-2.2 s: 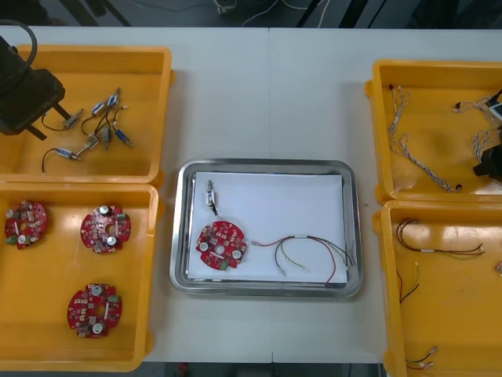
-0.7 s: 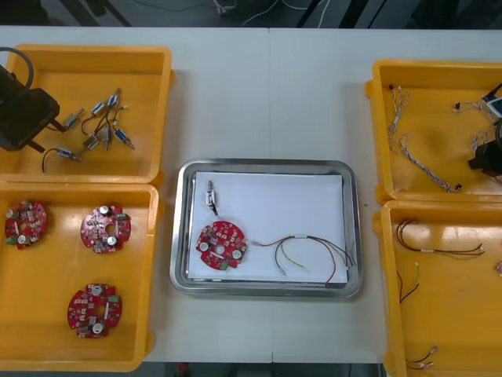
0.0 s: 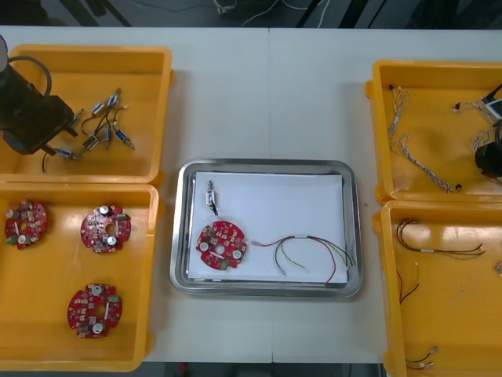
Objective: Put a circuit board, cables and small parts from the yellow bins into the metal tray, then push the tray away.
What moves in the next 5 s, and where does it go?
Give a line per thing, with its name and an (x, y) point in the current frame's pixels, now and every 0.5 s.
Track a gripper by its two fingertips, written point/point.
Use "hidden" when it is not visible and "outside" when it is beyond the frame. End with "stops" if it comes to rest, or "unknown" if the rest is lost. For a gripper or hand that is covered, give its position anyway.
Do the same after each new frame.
white twisted cable: (492, 155) (493, 157) hidden hidden hidden (381, 134) (324, 161) (306, 183) (300, 192) (305, 191) (306, 191)
small blue solenoid with black wire: (63, 156) (63, 156) (63, 156) (63, 156) (65, 153) (67, 152) (68, 148) (62, 140) (54, 133) (56, 126) (80, 121)
robot's left gripper: (76, 137)/(58, 153) (79, 141)/(59, 155) (78, 143)/(60, 157) (83, 148)/(65, 162) (77, 152)/(71, 156) (78, 151)/(71, 156) (80, 148)/(73, 153) (76, 142)/(69, 146) (66, 133)/(58, 137) (68, 128)/(58, 131) (87, 119)/(77, 122)
robot's right gripper: (476, 165)/(477, 165) (471, 167)/(471, 167) (492, 160)/(493, 159) outside (457, 105)/(457, 105) (371, 143)/(371, 142) (316, 169)/(316, 169) (295, 188)/(295, 187) (286, 198)/(286, 198) (302, 199)/(302, 198) (303, 196)/(303, 196)

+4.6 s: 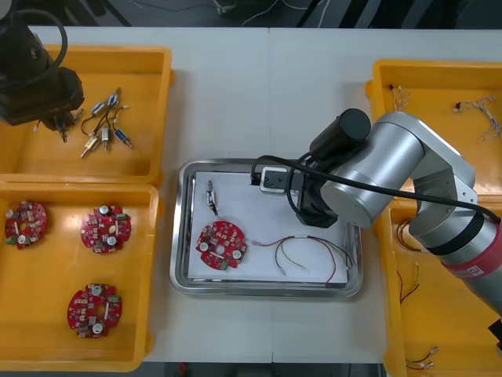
small blue solenoid with black wire: (56, 125) (86, 120) (115, 128) (131, 133) (151, 142) (180, 157) (209, 172) (230, 188) stops
robot's left gripper: (70, 125)/(60, 128) (96, 118)/(86, 120) (133, 126)/(123, 128) (147, 133)/(137, 134) (155, 134)/(145, 135) (188, 146)/(178, 146) (223, 175)/(214, 175) (243, 189)/(234, 189) stops
robot's right gripper: (304, 198)/(305, 198) (303, 196)/(303, 196) (302, 209)/(306, 185) (306, 208)/(309, 181) (335, 199)/(341, 172) (362, 150)/(379, 128) (423, 133)/(450, 118) (481, 159)/outside outside outside outside

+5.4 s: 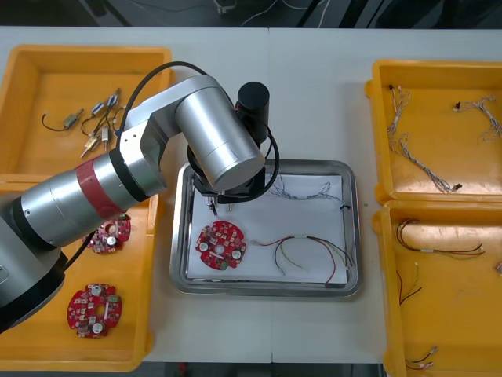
robot's left gripper: (249, 191)/(224, 190) (251, 190)/(226, 189) (226, 164)/(199, 167) (164, 137)/(135, 144) (104, 125)/(74, 132) (55, 147)/(24, 152) (33, 175)/(1, 179) (31, 181)/outside (40, 183)/(9, 186) (39, 188)/(8, 191) (39, 189)/(7, 192)
robot's right gripper: outside outside outside outside (443, 215)/(469, 200) (370, 233)/(389, 209) (296, 268)/(309, 238) (266, 292)/(271, 262) (266, 312)/(268, 283) (266, 314)/(268, 286) (263, 310)/(265, 282)

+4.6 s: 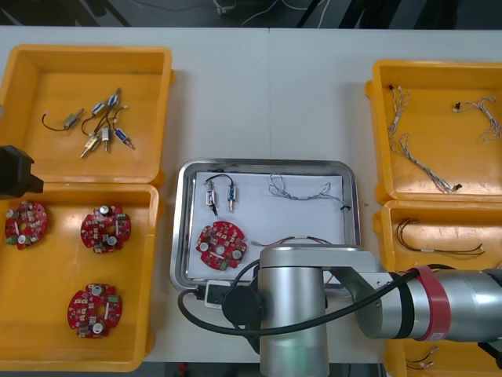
white twisted cable: (306, 191) (307, 192) (307, 193) (307, 184) (305, 166) (307, 148) (311, 129) (312, 116) (312, 104) (313, 93) (309, 80)
small blue solenoid with black wire: (227, 191) (228, 191) (229, 190) (229, 182) (228, 167) (231, 149) (236, 130) (238, 116) (240, 103) (242, 90) (238, 78)
metal tray: (267, 228) (267, 228) (267, 228) (267, 219) (268, 200) (271, 180) (277, 159) (278, 144) (278, 132) (278, 119) (273, 105)
round red circuit board: (221, 245) (221, 245) (221, 244) (222, 236) (223, 218) (227, 199) (233, 178) (235, 163) (236, 150) (237, 136) (234, 122)
multicoloured cable: (306, 254) (306, 255) (306, 256) (306, 246) (307, 226) (310, 205) (314, 183) (315, 169) (314, 157) (313, 145) (309, 131)
small silver solenoid with black wire: (211, 199) (211, 198) (212, 197) (212, 190) (212, 175) (216, 157) (222, 138) (224, 124) (226, 111) (228, 98) (225, 86)
robot's right gripper: (264, 312)/(267, 285) (263, 308)/(265, 281) (264, 296)/(265, 287) (265, 287)/(265, 279) (268, 267)/(268, 259) (270, 238)/(270, 232) (277, 215)/(277, 209) (281, 196)/(281, 190) (275, 186)/(275, 181) (277, 171)/(277, 166) (273, 155)/(274, 150)

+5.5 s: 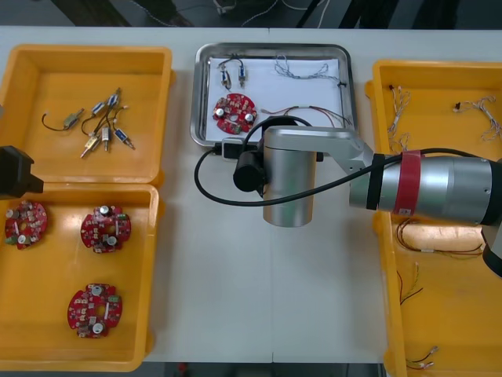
multicoloured cable: (308, 121) (308, 113) stops
robot's right gripper: (273, 146)/(274, 141) (273, 138)/(273, 132) (274, 145)/(276, 122) (266, 152)/(269, 127) (274, 171)/(279, 144) (321, 182)/(334, 155) (369, 171)/(392, 151) (465, 189)/(497, 179) (500, 224)/outside (500, 246)/outside (495, 240)/outside

